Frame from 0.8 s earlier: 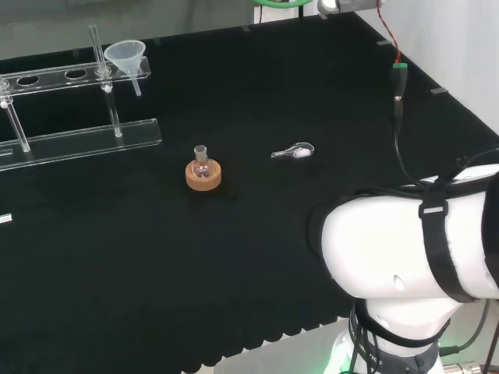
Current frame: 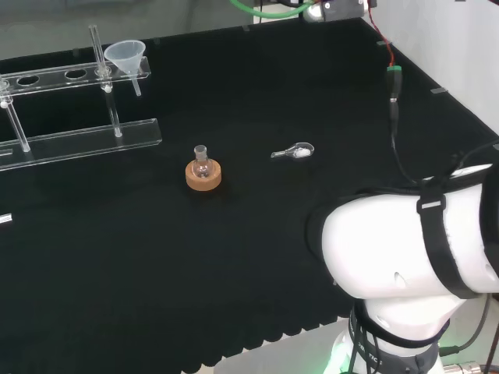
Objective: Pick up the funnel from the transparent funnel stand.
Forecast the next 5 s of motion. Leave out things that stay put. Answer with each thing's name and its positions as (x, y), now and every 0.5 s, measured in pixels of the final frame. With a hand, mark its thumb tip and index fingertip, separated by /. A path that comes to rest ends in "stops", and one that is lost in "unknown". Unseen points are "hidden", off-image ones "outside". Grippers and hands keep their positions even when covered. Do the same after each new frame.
white robot hand: outside outside (194, 2)/(216, 0) (155, 4)/(177, 1) (132, 23)/(154, 7) (109, 42)/(131, 12) (92, 60)/(115, 23) (91, 67)/(112, 28) (94, 70)/(112, 29) (92, 68)/(110, 30) (99, 68)/(119, 34)

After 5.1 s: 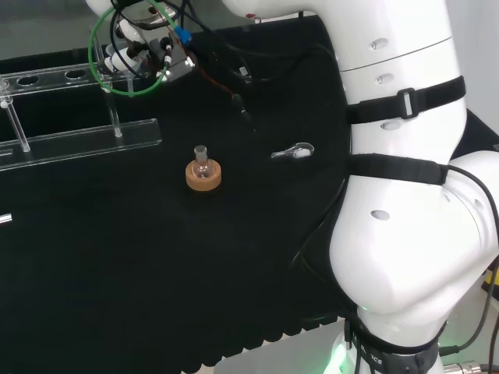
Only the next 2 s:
translucent plastic funnel: (127, 60) (130, 59) (126, 59) (126, 42) (119, 16)
white robot hand: (101, 68)/(121, 35) (104, 69)/(125, 36) (103, 69)/(126, 37) (105, 53)/(125, 19) (97, 21)/(119, 3)

